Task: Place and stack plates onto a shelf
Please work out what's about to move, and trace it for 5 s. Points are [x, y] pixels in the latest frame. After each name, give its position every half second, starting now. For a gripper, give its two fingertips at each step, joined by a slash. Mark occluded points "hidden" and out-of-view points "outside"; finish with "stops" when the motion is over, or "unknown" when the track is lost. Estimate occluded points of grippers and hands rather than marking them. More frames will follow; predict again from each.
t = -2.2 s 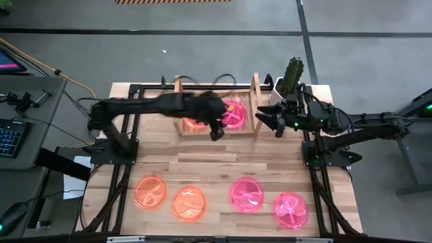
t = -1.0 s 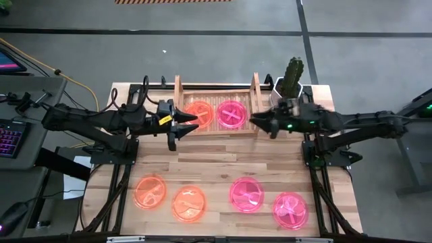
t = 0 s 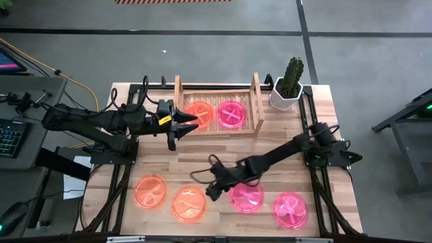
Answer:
orange plastic plate: [189, 204] [189, 204] [189, 204] [201, 212] [205, 214] [206, 214] [206, 214] [205, 215] [205, 216] [208, 208] [217, 183]
robot's left gripper: [198, 118]/[198, 125] [198, 118]/[198, 125] [198, 118]/[199, 125] [198, 118]/[199, 125] [197, 118]/[199, 125] [196, 117]/[198, 124] [197, 118]/[199, 125] [199, 120]/[202, 126] [200, 120]/[202, 126] [199, 119]/[201, 125] [179, 106]/[179, 112]
robot's right gripper: [207, 193]/[213, 189] [201, 198]/[207, 193] [203, 197]/[207, 195] [210, 195]/[210, 195] [227, 180]/[227, 180] [219, 204]/[221, 202] [217, 205]/[221, 200] [218, 208]/[221, 205] [220, 206]/[220, 206] [214, 197]/[214, 197] [231, 171]/[231, 171]

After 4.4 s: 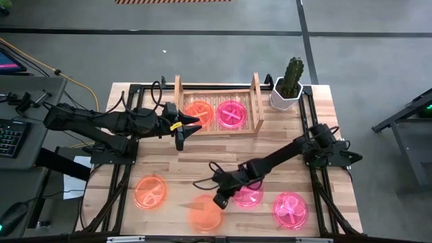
orange plastic plate: [206, 213] [215, 188] [213, 163] [209, 131] [206, 112] [200, 113] stops
robot's left gripper: [200, 120]/[202, 126] [183, 109]/[184, 114] [172, 107]/[171, 113] [173, 101]/[174, 107] [175, 100]/[177, 106] [177, 101]/[179, 107] [177, 101]/[179, 108] [177, 101]/[179, 108] [182, 111]/[183, 118] [188, 116]/[188, 122] [210, 135]/[211, 140]
robot's right gripper: [215, 199]/[215, 199] [228, 177]/[228, 177] [228, 154]/[228, 154] [224, 114]/[224, 114] [218, 107]/[218, 107] [214, 107]/[214, 107] [210, 108]/[213, 108] [208, 111]/[214, 108] [235, 131]/[239, 126] [242, 129]/[244, 125] [242, 125]/[245, 121]

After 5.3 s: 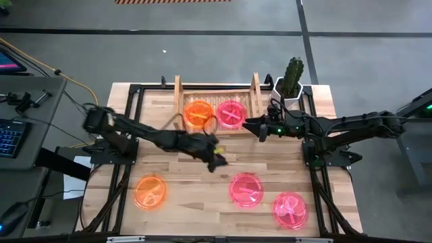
pink plastic plate: [246, 190] [246, 190] [246, 190] [246, 189] [241, 181] [225, 143] [226, 124] [230, 112] stops
robot's left gripper: [225, 160]/[228, 164] [233, 179]/[236, 183] [232, 177]/[236, 181] [234, 182]/[236, 185] [236, 169]/[236, 169] [215, 130]/[215, 130] [214, 97]/[214, 97] [217, 105]/[217, 105] [216, 106]/[216, 106] [218, 104]/[222, 104] [220, 96]/[224, 99]

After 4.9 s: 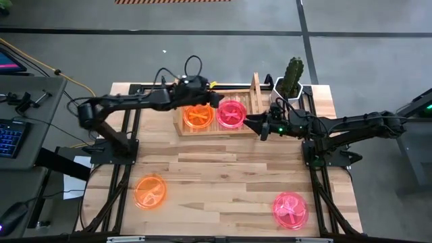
orange plastic plate: [151, 192] [151, 192] [151, 192] [151, 192] [151, 192] [151, 192] [151, 192] [154, 193] [159, 196] [180, 164] [212, 110]
robot's left gripper: [219, 95]/[224, 96] [219, 121]/[222, 128] [206, 125]/[207, 131] [204, 126]/[205, 132] [195, 151]/[196, 157] [167, 184]/[165, 191] [168, 179]/[164, 186] [164, 181]/[160, 187] [163, 183]/[163, 183] [179, 172]/[179, 172] [208, 107]/[208, 107]
robot's right gripper: [243, 121]/[246, 117] [243, 122]/[246, 118] [243, 127]/[245, 121] [243, 126]/[245, 121] [243, 126]/[244, 121] [241, 128]/[242, 122] stops

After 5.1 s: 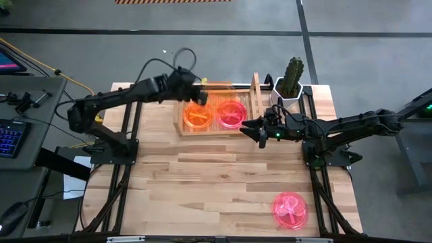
orange plastic plate: [219, 99] [201, 98] [205, 97] [210, 91] [214, 88] [214, 88] [216, 87] [220, 100] [204, 104] [200, 112] [199, 113]
robot's left gripper: [204, 96]/[204, 96] [188, 98]/[188, 98] [191, 97]/[191, 97] [194, 88]/[194, 88] [196, 91]/[196, 91] [197, 91]/[197, 91] [198, 90]/[199, 90] [185, 82]/[188, 83] [131, 76]/[132, 78] [119, 76]/[119, 78] [125, 77]/[125, 79]
robot's right gripper: [240, 129]/[242, 124] [240, 129]/[242, 124] [241, 120]/[244, 118] [233, 98]/[240, 96] [222, 96]/[228, 94] [225, 94]/[225, 94] [228, 92]/[228, 92] [232, 90]/[232, 90] [217, 94]/[217, 94] [215, 102]/[215, 102] [212, 105]/[212, 105]

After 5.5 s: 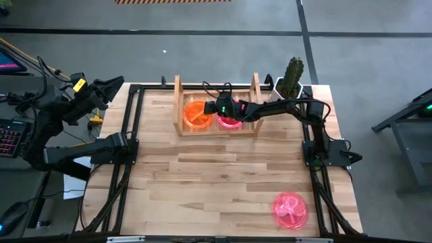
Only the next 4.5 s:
pink plastic plate: [290, 210] [290, 210] [290, 210] [290, 210] [290, 210] [290, 210] [284, 207] [260, 193] [240, 161] [233, 115]
robot's left gripper: [125, 77]/[125, 78] [150, 82]/[150, 84] [184, 107]/[183, 110] [187, 114]/[187, 117] stops
robot's right gripper: [207, 104]/[213, 105] [208, 97]/[214, 93] [242, 122]/[248, 114] [275, 167]/[281, 162] [293, 192]/[298, 185] [292, 201]/[298, 194] [296, 196]/[296, 196] [278, 192]/[278, 192] [251, 160]/[251, 160] [247, 112]/[247, 112]

